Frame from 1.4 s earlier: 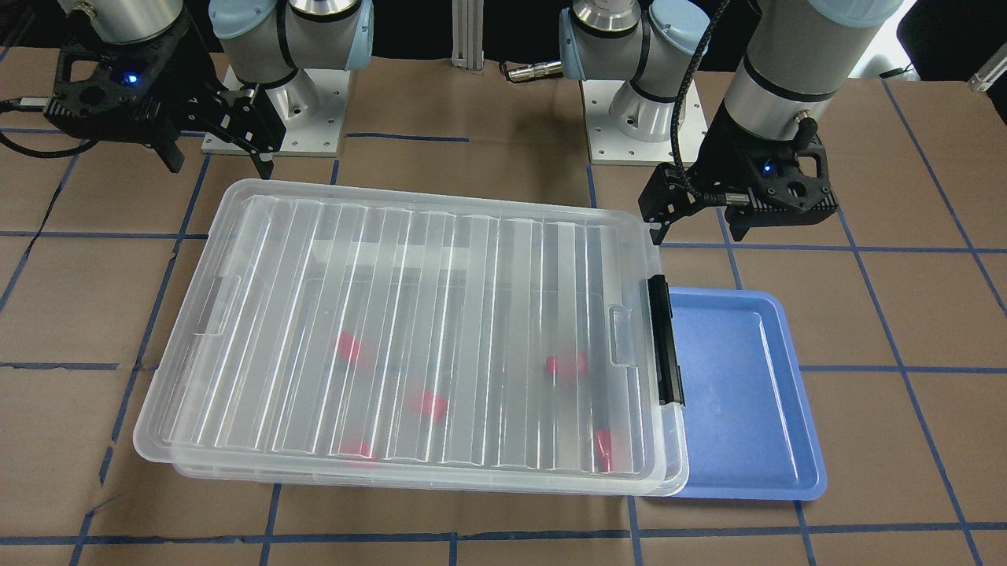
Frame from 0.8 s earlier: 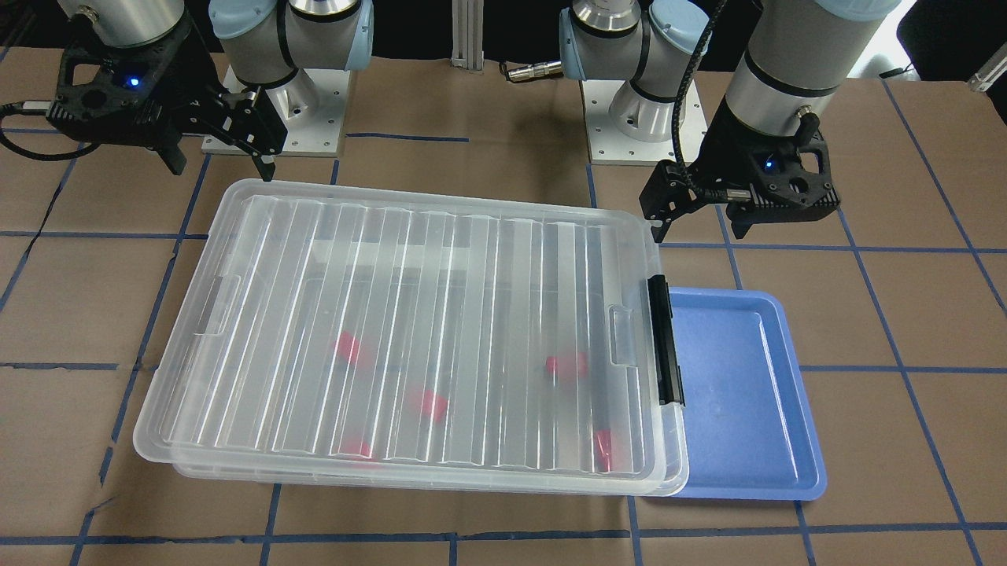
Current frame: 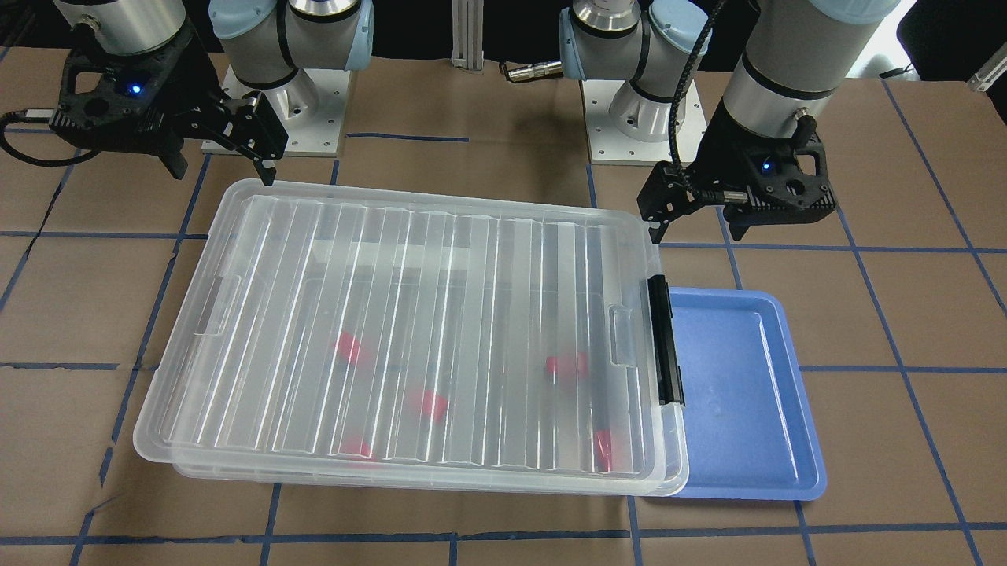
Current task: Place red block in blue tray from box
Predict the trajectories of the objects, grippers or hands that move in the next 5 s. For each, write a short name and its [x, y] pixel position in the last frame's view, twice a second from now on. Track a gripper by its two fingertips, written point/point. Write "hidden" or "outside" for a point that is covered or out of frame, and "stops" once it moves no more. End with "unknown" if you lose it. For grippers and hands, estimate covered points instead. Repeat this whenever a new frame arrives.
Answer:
clear plastic box lid: [415, 332] [415, 332] [415, 332] [415, 332] [415, 332] [415, 332] [412, 332] [397, 332] [378, 331] [356, 330] [336, 329]
robot's right gripper: [268, 180]/[187, 174] [263, 188]/[182, 182] [238, 212]/[158, 207] [199, 247]/[122, 240] [204, 267]/[133, 261] [218, 266]/[151, 259] [214, 264]/[147, 256] [200, 265]/[133, 259] [175, 267]/[107, 262] [156, 266]/[86, 263] [138, 264]/[66, 263]

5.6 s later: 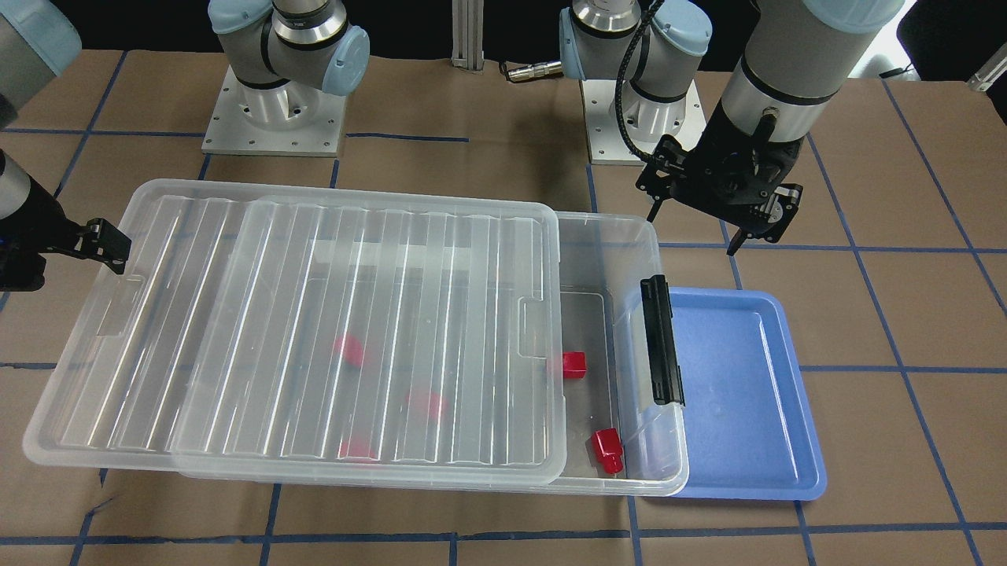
clear plastic box lid: [313, 329] [292, 327] [271, 325] [255, 325] [244, 324] stops
red block: [566, 365] [566, 365] [566, 365] [566, 365] [566, 365] [566, 365] [566, 365] [566, 366] [567, 369] [588, 356] [665, 337]
robot's left gripper: [726, 248]/[654, 218] [709, 266]/[649, 221] [691, 291]/[651, 234] [660, 317]/[638, 257] [615, 341]/[602, 285] [582, 375]/[573, 320] [576, 383]/[569, 331] [571, 388]/[566, 349] [572, 382]/[568, 362] [586, 354]/[581, 332] [667, 319]/[657, 295]
robot's right gripper: [120, 267]/[46, 266] [105, 268]/[31, 268] [86, 265]/[11, 265] [68, 262]/outside [51, 258]/outside [15, 266]/outside [66, 254]/outside [192, 223]/[100, 213] [268, 212]/[179, 202] [270, 205]/[183, 197] [246, 204]/[159, 197]

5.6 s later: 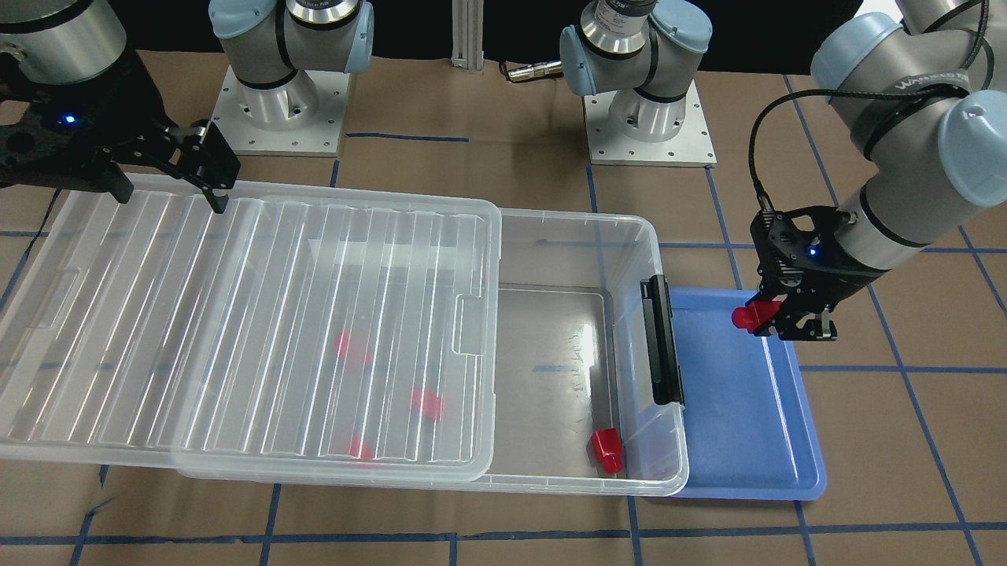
clear plastic box lid: [244, 324] [244, 324] [244, 324] [244, 324] [244, 324] [246, 324] [248, 324] [252, 324] [257, 325] [262, 325] [267, 325]
red block: [754, 316] [751, 349] [743, 361] [735, 374] [727, 386] stops
robot's left gripper: [755, 332]/[748, 308] [752, 362]/[748, 340] [731, 384]/[728, 363] [727, 399]/[724, 374] [750, 396]/[739, 337] [742, 333]/[719, 265] [731, 274]/[680, 216] [728, 248]/[653, 221] [713, 237]/[639, 242] [683, 239]/[619, 255] [682, 238]/[618, 255]
robot's right gripper: [221, 206]/[134, 197] [122, 216]/[34, 206] [13, 228]/outside outside outside outside [17, 284]/outside [35, 284]/outside [54, 282]/outside [73, 286]/[7, 280] [105, 288]/[42, 287]

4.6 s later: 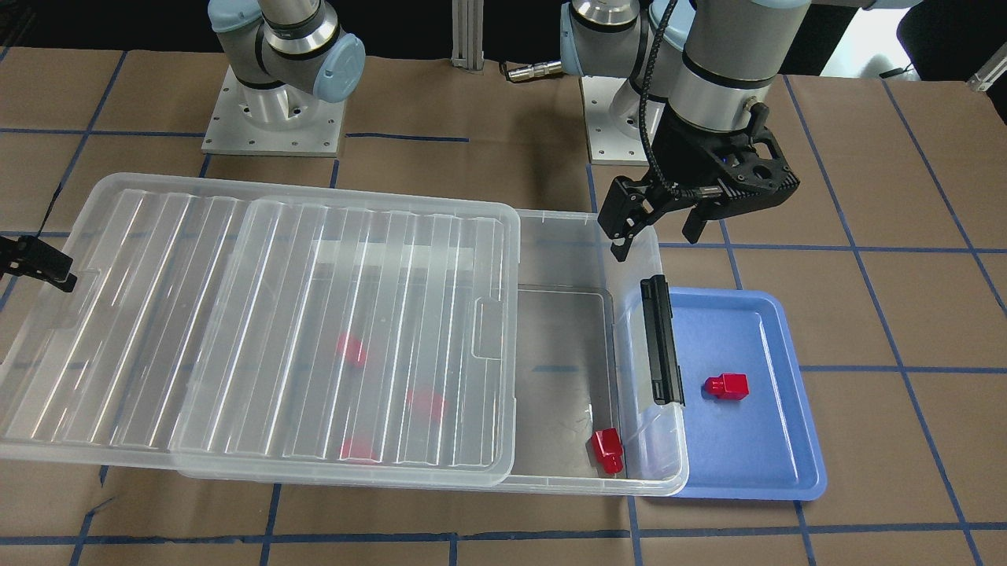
clear plastic box lid: [263, 325] [267, 325] [279, 326] [293, 327] [309, 327] [329, 328] [353, 329] [377, 331] [394, 332] [402, 333] [411, 333]
robot's left gripper: [683, 238]/[618, 255] [682, 238]/[618, 255] [690, 225]/[621, 235] [694, 204]/[622, 205] [696, 200]/[623, 200] [696, 200]/[624, 201] [699, 199]/[626, 199] [700, 200]/[627, 199] stops
robot's right gripper: [77, 287]/[12, 282] [108, 288]/[45, 287] [126, 286]/[63, 287] [148, 279]/[88, 281] [165, 275]/[107, 279] [183, 274]/[126, 280] [205, 269]/[147, 276] [226, 265]/[170, 272] [242, 263]/[186, 271] [254, 262]/[199, 272] [252, 263]/[195, 272]

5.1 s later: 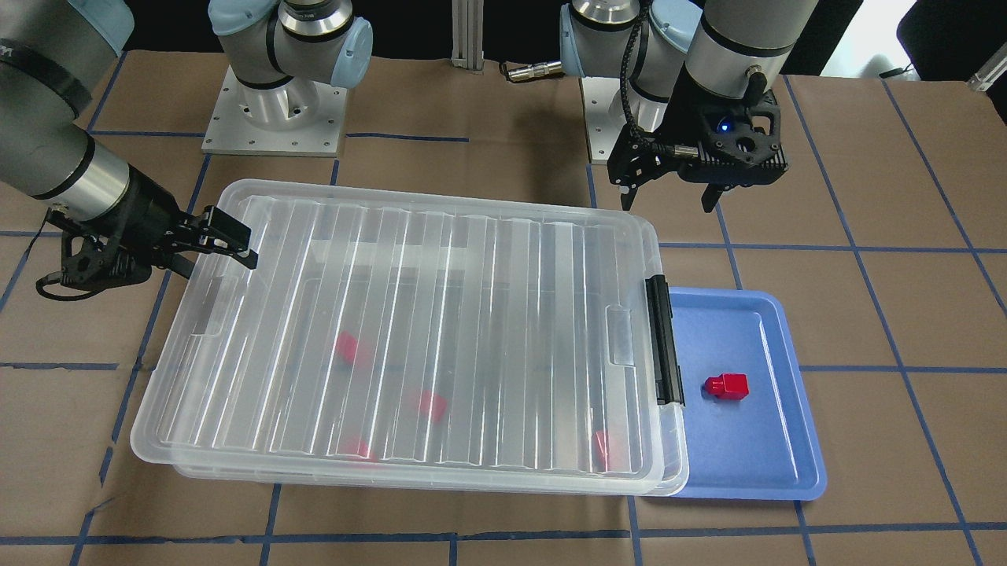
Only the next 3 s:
robot's right gripper: [247, 263]/[189, 272] [202, 254]/[130, 260] [237, 217]/[156, 215] [280, 194]/[198, 186] stops

